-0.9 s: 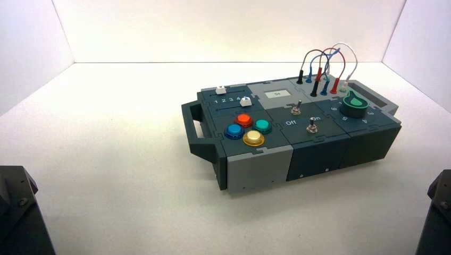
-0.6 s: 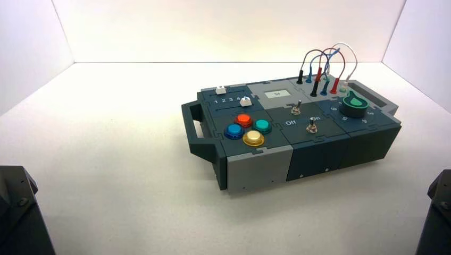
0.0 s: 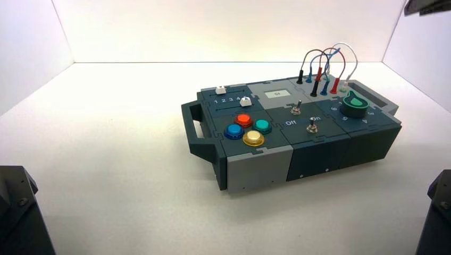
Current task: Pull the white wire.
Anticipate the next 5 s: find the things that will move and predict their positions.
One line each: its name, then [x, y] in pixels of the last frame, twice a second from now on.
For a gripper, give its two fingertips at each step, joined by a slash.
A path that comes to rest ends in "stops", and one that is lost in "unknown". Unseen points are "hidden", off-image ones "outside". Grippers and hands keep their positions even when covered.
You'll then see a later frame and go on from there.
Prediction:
robot's right gripper: [408, 3]/[442, 6] [398, 36]/[442, 39] [378, 52]/[418, 56] [357, 57]/[392, 61] [345, 61]/[377, 65] [341, 73]/[370, 76] [341, 74]/[367, 77] [342, 79]/[361, 81] [347, 80]/[354, 81] [350, 71]/[357, 72] [353, 62]/[359, 62]

